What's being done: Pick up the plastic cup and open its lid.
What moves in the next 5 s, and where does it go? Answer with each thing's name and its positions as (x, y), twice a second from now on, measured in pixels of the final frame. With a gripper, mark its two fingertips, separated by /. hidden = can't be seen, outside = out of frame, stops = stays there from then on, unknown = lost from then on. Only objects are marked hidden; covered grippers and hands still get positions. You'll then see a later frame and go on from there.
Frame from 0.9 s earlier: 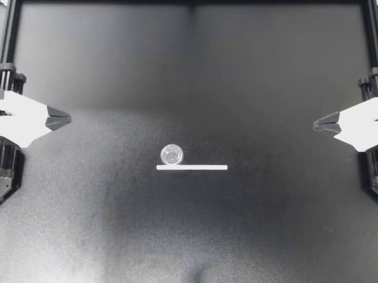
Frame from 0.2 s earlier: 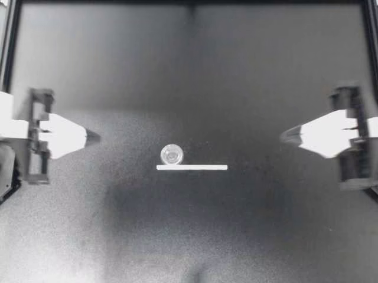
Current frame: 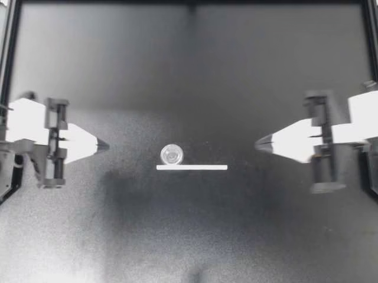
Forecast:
clear plastic cup with lid: (172, 155) (172, 155) (172, 155) (172, 155) (172, 155) (173, 156) (174, 158) (175, 157) (176, 151) (183, 135) (188, 135)
robot's left gripper: (100, 147)/(100, 147) (124, 149)/(124, 160) (145, 143)/(144, 172) (157, 145)/(156, 174) (164, 145)/(164, 173) (167, 145)/(166, 173) (171, 147)/(170, 174) (173, 152)/(172, 168) (174, 150)/(173, 164) (180, 135)/(179, 151) (184, 135)/(182, 151)
robot's right gripper: (263, 145)/(263, 145) (226, 154)/(226, 154) (192, 148)/(192, 148) (181, 154)/(181, 154) (179, 156)/(179, 156) (184, 155)/(184, 155) (186, 156)/(186, 156) (186, 156)/(186, 156) (200, 142)/(200, 142) (223, 139)/(223, 136) (218, 155)/(213, 127)

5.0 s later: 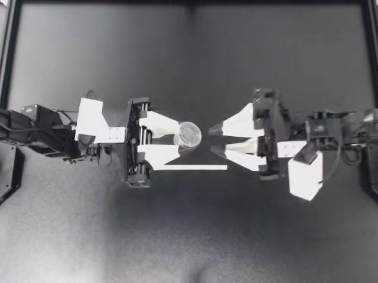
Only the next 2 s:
robot's right gripper: (220, 155)/(214, 127) (209, 150)/(203, 125) (209, 143)/(207, 117) (233, 129)/(238, 98) (234, 140)/(237, 104)

